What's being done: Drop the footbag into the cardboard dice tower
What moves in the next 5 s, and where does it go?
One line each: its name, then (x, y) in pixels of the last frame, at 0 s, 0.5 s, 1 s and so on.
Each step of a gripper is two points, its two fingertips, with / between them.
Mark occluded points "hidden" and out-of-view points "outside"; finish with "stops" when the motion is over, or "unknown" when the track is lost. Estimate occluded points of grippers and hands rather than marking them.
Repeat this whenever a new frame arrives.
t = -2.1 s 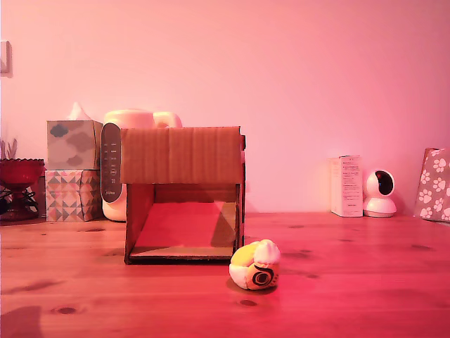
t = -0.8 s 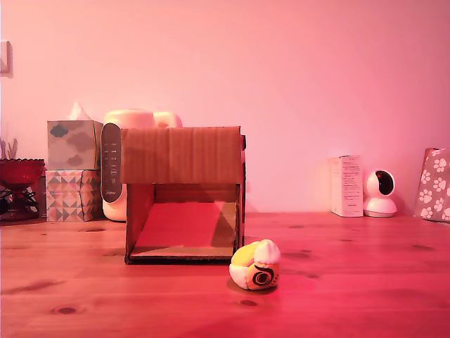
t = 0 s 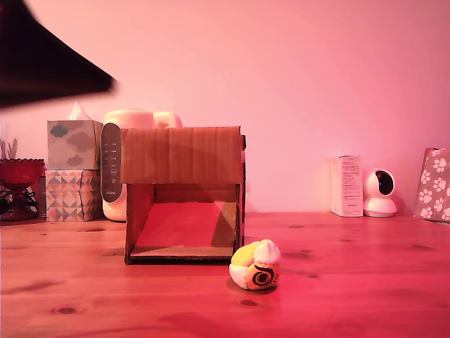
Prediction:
yellow and white footbag: (255, 265) (255, 265) (255, 265) (255, 265) (253, 251) (246, 216) (239, 181) (219, 141) (178, 91) (172, 64) (190, 78)
gripper: (113, 81)/(113, 80) (170, 143)/(170, 142) (216, 160)/(217, 160) (228, 199)/(270, 183) (241, 254)/(294, 252) (249, 270)/(281, 274) (254, 223)/(261, 223) (235, 149)/(242, 146) (183, 89)/(189, 87) (173, 64)/(179, 62) (194, 84)/(200, 83)

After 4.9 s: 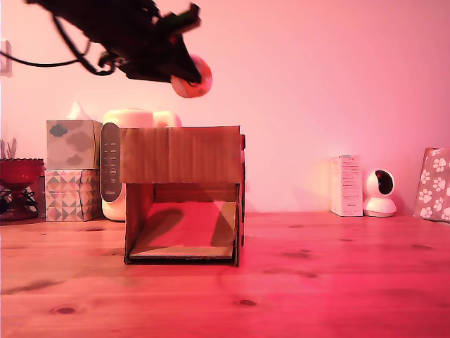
yellow and white footbag: (191, 76) (185, 84) (173, 190) (165, 254) stops
gripper: (194, 81)/(200, 79) (189, 89)/(195, 87) (173, 104)/(207, 96) (169, 66)/(175, 63) (142, 85)/(143, 84) (103, 97)/(104, 97) (82, 167)/(82, 167) (89, 175)/(89, 175) (130, 200)/(168, 183) (139, 211)/(186, 204) (142, 247)/(190, 243)

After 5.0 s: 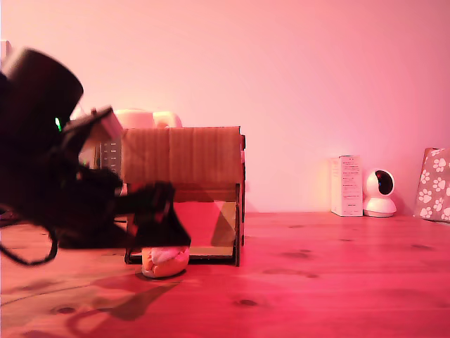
yellow and white footbag: (165, 254) (164, 254) (162, 239) (164, 192) (170, 121) (177, 51) (192, 86) (193, 103) hidden hidden (157, 256)
gripper: (142, 247)/(190, 243) (149, 260)/(186, 258) (166, 256)/(174, 256) (158, 194)/(165, 193) (160, 107)/(166, 103) (175, 29)/(181, 25) (200, 82)/(206, 80) (197, 106)/(203, 104) (180, 122)/(213, 115) (180, 107)/(186, 105) (161, 84)/(162, 84)

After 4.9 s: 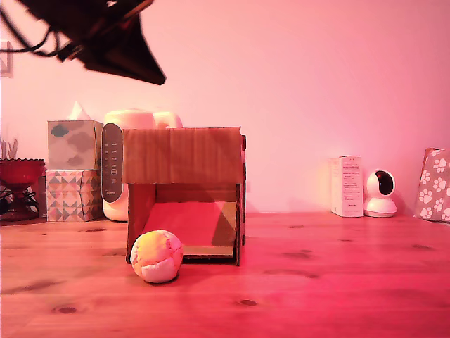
yellow and white footbag: (157, 256) (157, 256) (157, 256) (157, 256) (157, 256) (157, 256) (157, 256) (157, 256) (155, 249) (146, 193) (144, 105)
gripper: (167, 81)/(168, 81) (134, 116)/(135, 116) (103, 152)/(104, 151) (88, 191)/(88, 191) (104, 191)/(142, 175) (116, 223)/(159, 211) (124, 224)/(166, 215) (136, 251)/(178, 248) (157, 259)/(166, 258) (150, 201)/(156, 200) (145, 100)/(150, 97)

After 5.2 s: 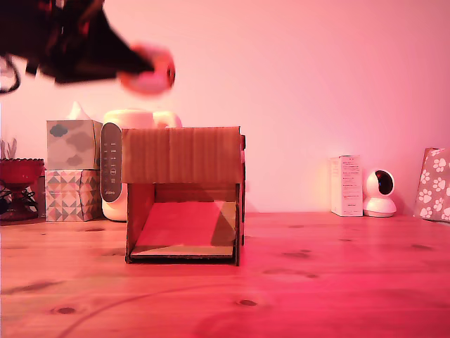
yellow and white footbag: (146, 69) (162, 44) (190, 67) hidden (153, 258) stops
gripper: (148, 69)/(153, 66) (164, 26)/(169, 23) (197, 79)/(202, 76) (198, 105)/(203, 102) (181, 102)/(213, 89) (196, 110)/(198, 108) (189, 72)/(189, 72) (162, 84)/(162, 84) (109, 110)/(109, 110) (95, 157)/(96, 156) (90, 190)/(115, 177)

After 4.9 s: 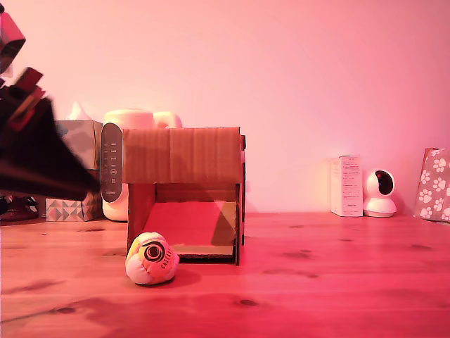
yellow and white footbag: (153, 258) (153, 258) (153, 258) (153, 258) (150, 256) (142, 193) (139, 110) (148, 56) (190, 98) (191, 106) (177, 229)
gripper: (91, 191)/(105, 184) (97, 205)/(134, 192) (118, 225)/(155, 219) (130, 256)/(167, 255) (152, 254)/(157, 254) (149, 190)/(151, 190) (144, 104)/(146, 104) (152, 47)/(154, 46) (195, 98)/(197, 98) (195, 105)/(196, 105) (155, 99)/(186, 93)

